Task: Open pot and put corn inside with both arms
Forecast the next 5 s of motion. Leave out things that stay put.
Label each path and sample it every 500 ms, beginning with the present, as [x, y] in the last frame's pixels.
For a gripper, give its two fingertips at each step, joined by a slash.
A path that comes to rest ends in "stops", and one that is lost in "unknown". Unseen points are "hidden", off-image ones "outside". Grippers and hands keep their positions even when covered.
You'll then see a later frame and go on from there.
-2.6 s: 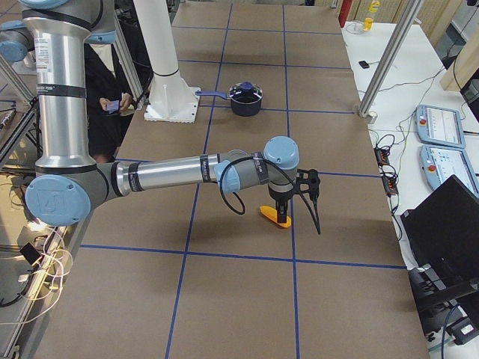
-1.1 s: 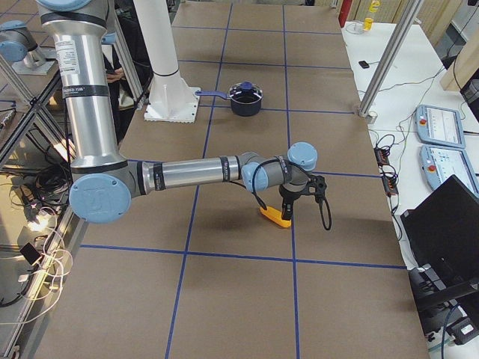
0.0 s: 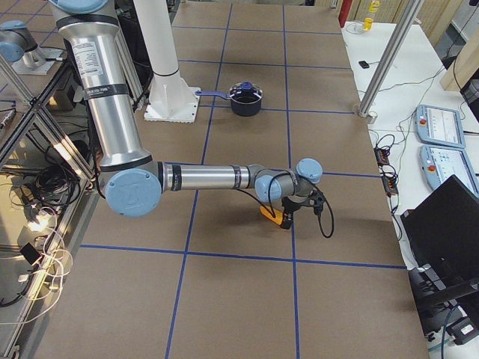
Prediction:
yellow corn cob: [275, 216] [275, 216] [274, 218] [275, 218] [284, 205] [293, 192] [298, 175] [301, 167] stops
robot's left gripper: outside outside outside/[273, 1] [276, 1]/[275, 4] [277, 9]/[276, 11] [272, 24]/[273, 27] [257, 41]/[258, 47] [248, 61]/[248, 69] [246, 74]/[246, 83] [247, 81]/[247, 91] [247, 83]/[247, 92]
robot's right gripper: [284, 207]/[282, 227] [281, 210]/[279, 229] [280, 215]/[279, 230] [281, 216]/[280, 226] [291, 201]/[290, 209] [301, 186]/[300, 194] [306, 168]/[305, 176] [308, 164]/[307, 171] stops

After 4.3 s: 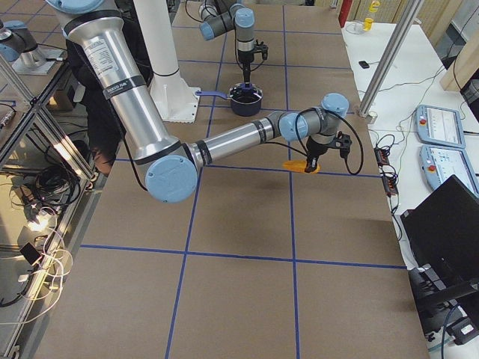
yellow corn cob: [301, 167] [301, 167] [302, 165] [304, 162] [298, 149] [288, 128] [278, 108] [265, 95] [252, 92] [246, 93] [247, 96]
glass lid with blue knob: [245, 91] [245, 91] [246, 90] [246, 88] [249, 78] [255, 63] [260, 48] [264, 39] [265, 38] [265, 39] [263, 41]
robot's left gripper: [247, 78]/[247, 87] [248, 82]/[248, 92] [247, 84]/[247, 92] [247, 84]/[247, 91] [249, 70]/[248, 76] [258, 55]/[255, 61] [264, 43]/[260, 48] [268, 35]/[264, 40] stops
robot's right gripper: [308, 164]/[307, 171] [308, 164]/[307, 171] [308, 164]/[307, 171] [309, 162]/[308, 170] [313, 147]/[311, 154] [303, 125]/[300, 131] [288, 104]/[286, 110] [269, 92]/[267, 97] [257, 91]/[255, 96] [250, 91]/[248, 97] [260, 80]/[256, 93]

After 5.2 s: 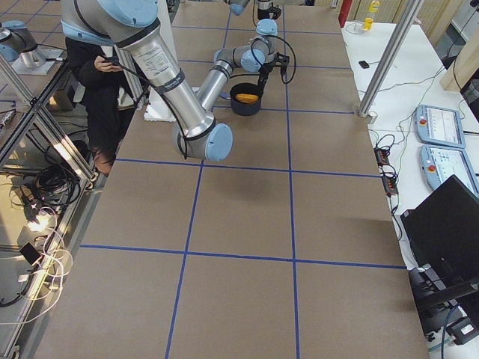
robot's left gripper: [265, 39]/[261, 43] [264, 39]/[260, 43] [263, 40]/[260, 44] [264, 40]/[260, 44] [265, 37]/[260, 43] [271, 25]/[266, 29] [273, 5]/[267, 10] outside stops
robot's right gripper: [265, 80]/[261, 93] [270, 79]/[266, 93] [271, 79]/[267, 93] [272, 78]/[267, 92] [277, 79]/[273, 94] [290, 97]/[288, 114] [295, 122]/[295, 140] [291, 142]/[293, 161] [293, 182]/[296, 204] [281, 209]/[283, 234] [282, 209]/[283, 235]

